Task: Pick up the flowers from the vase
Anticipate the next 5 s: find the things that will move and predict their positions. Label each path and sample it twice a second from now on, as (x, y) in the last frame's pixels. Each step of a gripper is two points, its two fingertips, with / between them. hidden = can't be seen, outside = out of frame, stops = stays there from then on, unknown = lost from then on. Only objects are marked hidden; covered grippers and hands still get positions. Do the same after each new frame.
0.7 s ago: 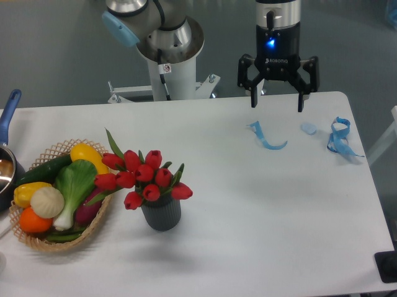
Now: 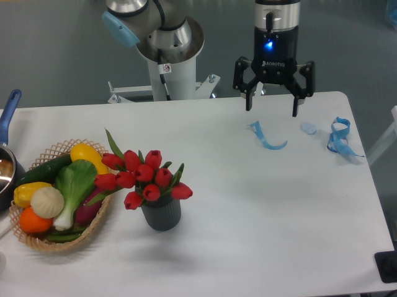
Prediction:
gripper: (294, 114)/(251, 109) (283, 120)/(241, 114) (252, 137)/(212, 125) (236, 146)/(197, 130) (205, 155)/(169, 135) (190, 168)/(159, 146) (183, 183)/(154, 159) (174, 188)/(146, 163) (166, 193)/(140, 167) (159, 190)/(143, 175) (157, 189)/(147, 179)

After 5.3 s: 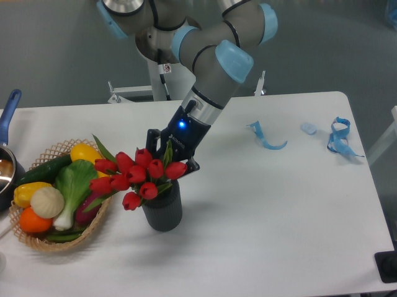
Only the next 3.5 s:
red tulip bouquet: (138, 176) (140, 165) (153, 147) (157, 140) (161, 134) (164, 127) (198, 127) (269, 127)
gripper: (157, 187)/(146, 177) (158, 175)/(146, 166) (168, 160)/(154, 151) (174, 154)/(159, 146) (175, 149)/(158, 141) (175, 143)/(157, 134) (205, 143)/(186, 136) (277, 141)/(258, 136)

